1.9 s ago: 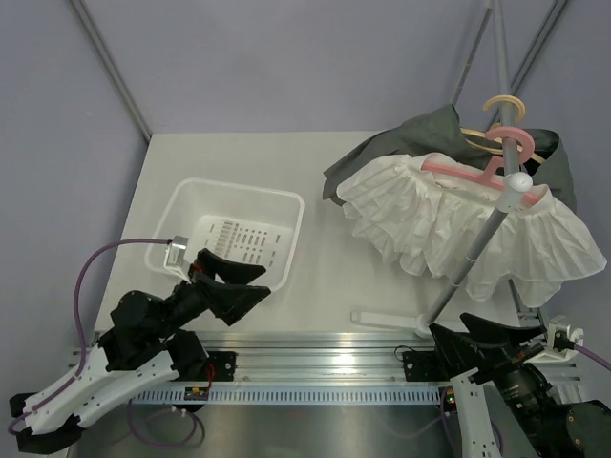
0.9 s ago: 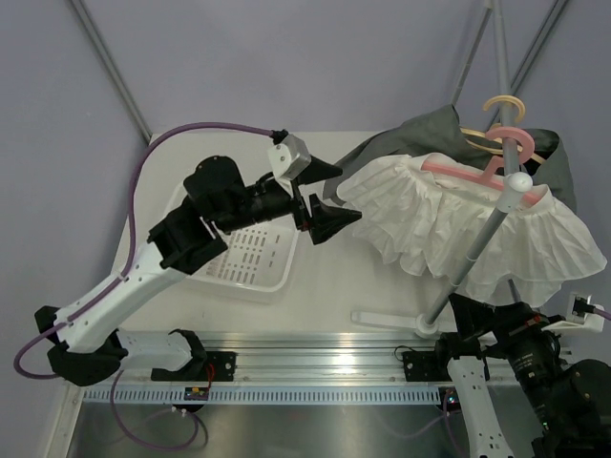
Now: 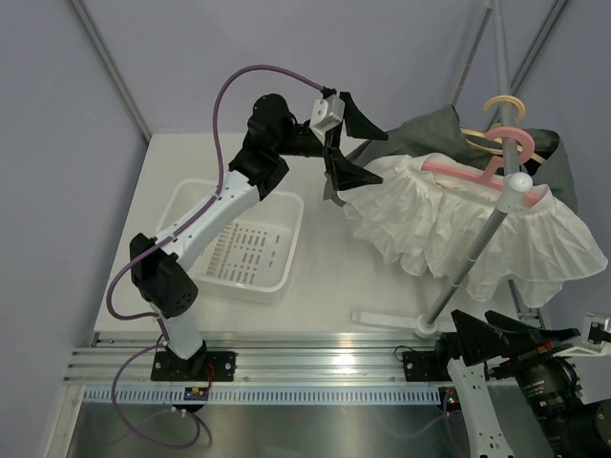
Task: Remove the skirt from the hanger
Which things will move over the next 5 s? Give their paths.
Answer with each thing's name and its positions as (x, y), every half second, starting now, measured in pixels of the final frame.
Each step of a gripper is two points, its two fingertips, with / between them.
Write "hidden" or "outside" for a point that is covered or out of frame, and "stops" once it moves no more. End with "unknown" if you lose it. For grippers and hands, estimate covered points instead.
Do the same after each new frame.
white ruffled skirt: (471, 225) (470, 225) (481, 230) (482, 221) (472, 205) (458, 232) (421, 258) (375, 268) (343, 282) (333, 284) (329, 274)
pink plastic hanger: (485, 177) (485, 177) (493, 179) (499, 171) (506, 161) (492, 193) (457, 220) (402, 218) (366, 231) (358, 234) (353, 221)
robot's left gripper: (387, 138)/(382, 178) (403, 151)/(394, 186) (414, 172)/(411, 193) (420, 187)/(420, 189) (432, 174)/(432, 176) (438, 195)/(438, 197) (386, 241)/(386, 242) (329, 244)/(330, 246) (294, 270)/(294, 271) (297, 270)/(298, 271) (298, 258)/(299, 259)
robot's right gripper: (461, 308)/(490, 309) (460, 310)/(490, 310) (460, 313)/(490, 311) (460, 313)/(491, 311) (460, 313)/(491, 311) (460, 313)/(491, 311) (448, 313)/(478, 309) (427, 299)/(453, 294) (426, 262)/(445, 257) (433, 217)/(443, 205) (449, 155)/(431, 137)

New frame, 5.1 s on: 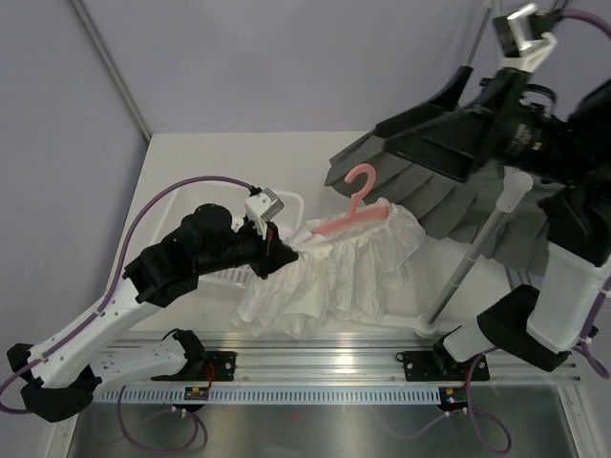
white ruffled skirt: (328, 271) (318, 273) (315, 280) (329, 288) (328, 282) (336, 272) (342, 273) (333, 264) (309, 258) (268, 285) (272, 294)
pink plastic hanger: (351, 217) (337, 216) (332, 223) (342, 232) (348, 228) (355, 220) (379, 218) (379, 214) (371, 213) (302, 246) (281, 247)
robot's left gripper: (296, 253)/(297, 255) (281, 254)/(282, 256) (273, 267)/(274, 268) (273, 274)/(274, 276) (278, 260)/(284, 274) (266, 264)/(277, 293) (270, 278)/(270, 278) (237, 255)/(237, 255) (226, 251)/(227, 252) (211, 266)/(211, 266) (234, 262)/(235, 262)
robot's right gripper: (385, 141)/(376, 128) (297, 209)/(327, 194) (331, 215)/(358, 206) (321, 214)/(345, 206) (325, 211)/(340, 207) (336, 201)/(352, 198) (363, 198)/(378, 196) (365, 199)/(381, 197) (374, 205)/(388, 202) (441, 171)/(441, 171) (323, 219)/(346, 212)

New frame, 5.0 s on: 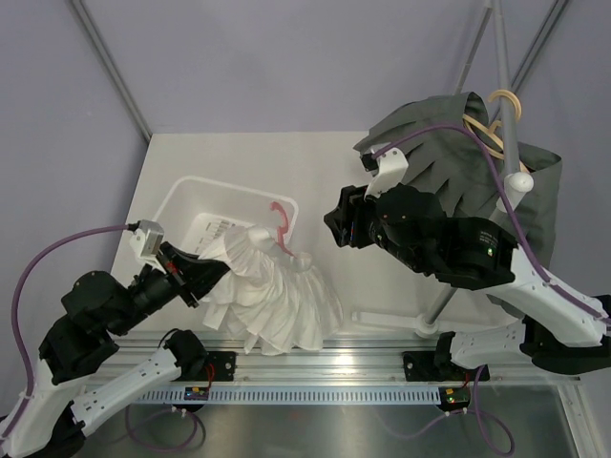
white ruffled skirt: (273, 291) (262, 335) (274, 320) (263, 331) (256, 322) (298, 303) (292, 315) (297, 321) (320, 320) (299, 298) (289, 300)
pink plastic hanger: (282, 244) (273, 295) (281, 280) (268, 285) (258, 268) (290, 247) (305, 263) (313, 280) (328, 275) (322, 250) (319, 248)
robot's left gripper: (233, 261)/(233, 261) (232, 273)/(232, 274) (254, 272)/(254, 273) (260, 283)/(260, 284) (259, 283)/(259, 284) (253, 282)/(250, 302) (279, 290)/(280, 320) (284, 298)/(291, 309) (274, 299)/(275, 300) (258, 287)/(259, 289) (251, 288)/(252, 290)
robot's right gripper: (327, 217)/(347, 211) (298, 242)/(324, 237) (295, 296)/(319, 276) (260, 297)/(283, 278) (265, 278)/(265, 278) (318, 247)/(318, 247) (316, 267)/(316, 267) (309, 276)/(309, 276) (300, 281)/(324, 264) (328, 251)/(357, 242) (317, 242)/(340, 235)

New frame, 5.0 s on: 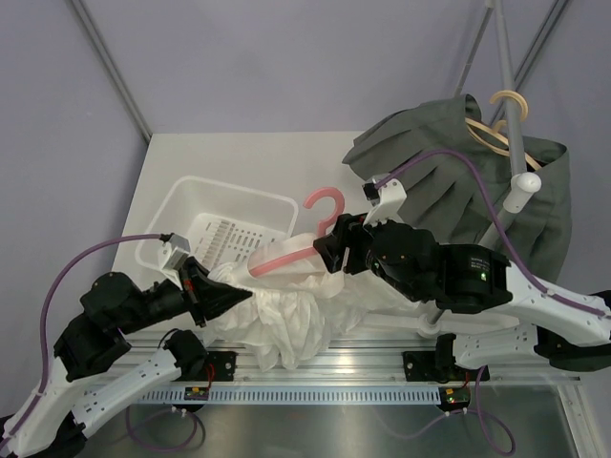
white ruffled skirt: (289, 300) (300, 296) (304, 294) (302, 291) (295, 290) (296, 288) (299, 286) (302, 285) (310, 286) (320, 286) (312, 283)
pink plastic hanger: (319, 248) (323, 246) (325, 247) (323, 245) (318, 242) (315, 241) (316, 240) (322, 239) (338, 236) (361, 232) (362, 234)
robot's left gripper: (251, 289)/(252, 290) (252, 289)/(252, 291) (251, 289)/(252, 290) (248, 288)/(249, 290) (248, 289)/(248, 291) (248, 289)/(248, 290) (247, 289)/(248, 290) (246, 281)/(251, 302) (248, 284)/(254, 313) (249, 296)/(249, 296) (217, 278)/(217, 279)
robot's right gripper: (317, 242)/(339, 235) (307, 236)/(319, 232) (307, 237)/(329, 230) (310, 235)/(330, 228) (306, 229)/(317, 225) (301, 228)/(313, 224) (298, 229)/(310, 225) (304, 229)/(309, 227) (321, 221)/(326, 219) (353, 210)/(359, 209) (374, 210)/(380, 210)

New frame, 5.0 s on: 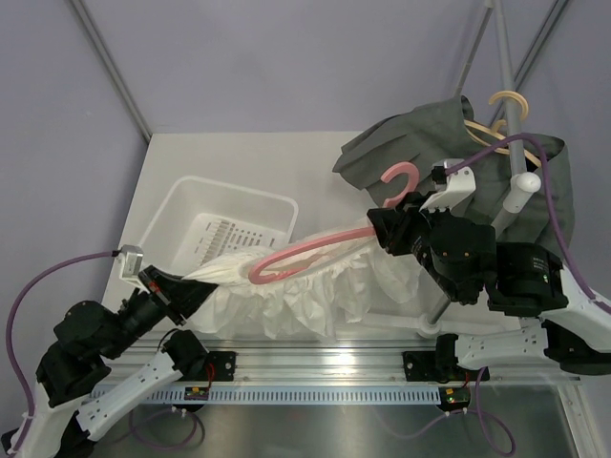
white ruffled skirt: (310, 282) (338, 288) (324, 279) (318, 283) (252, 235) (220, 209) (187, 184) (201, 203) (232, 236) (230, 246) (230, 247)
pink plastic hanger: (363, 234) (350, 238) (335, 239) (350, 223) (356, 241) (358, 246) (353, 248) (353, 249) (351, 253) (334, 260) (333, 262)
robot's left gripper: (218, 278)/(218, 279) (255, 289)/(255, 290) (241, 268)/(242, 269) (266, 239)/(267, 239) (210, 113)/(211, 113) (146, 66)/(147, 66) (111, 49)/(112, 49) (184, 107)/(184, 107) (206, 189)/(206, 189) (195, 191)/(224, 192) (230, 184)/(239, 214)
robot's right gripper: (374, 210)/(380, 209) (354, 202)/(360, 201) (333, 200)/(339, 199) (348, 181)/(350, 180) (354, 196)/(356, 194) (366, 205)/(368, 204) (352, 210)/(355, 209) (358, 209)/(361, 208) (360, 216)/(363, 214) (327, 226)/(332, 224) (326, 230)/(331, 229)

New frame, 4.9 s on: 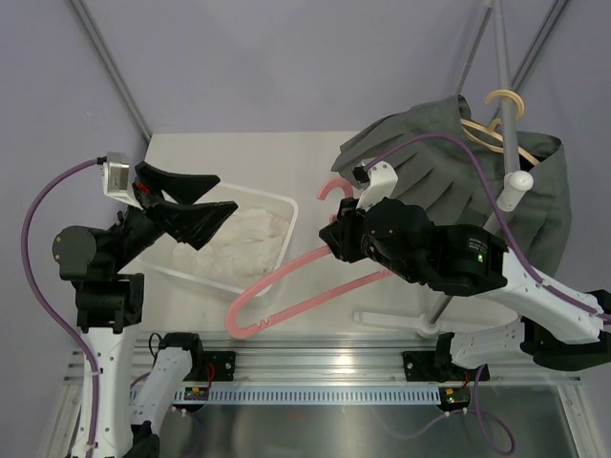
pink plastic hanger: (331, 264) (337, 254) (342, 245) (350, 237) (364, 236) (364, 228) (303, 252) (303, 240) (323, 209) (369, 213) (420, 194)
robot's left gripper: (219, 177)/(235, 201) (248, 230)/(249, 268) (255, 262)/(254, 291) (256, 254)/(257, 255) (270, 222)/(270, 225) (262, 230)/(263, 233) (238, 230)/(238, 232) (252, 209)/(253, 212) (265, 173)/(266, 175) (315, 169)/(315, 171) (381, 141)/(381, 142)
robot's right gripper: (324, 231)/(329, 230) (331, 222)/(337, 221) (336, 215)/(341, 214) (314, 220)/(351, 210) (362, 216)/(362, 216) (357, 222)/(373, 204) (355, 248)/(375, 231) (329, 293)/(329, 293) (314, 330)/(314, 330) (300, 336)/(300, 336) (309, 337)/(309, 337)

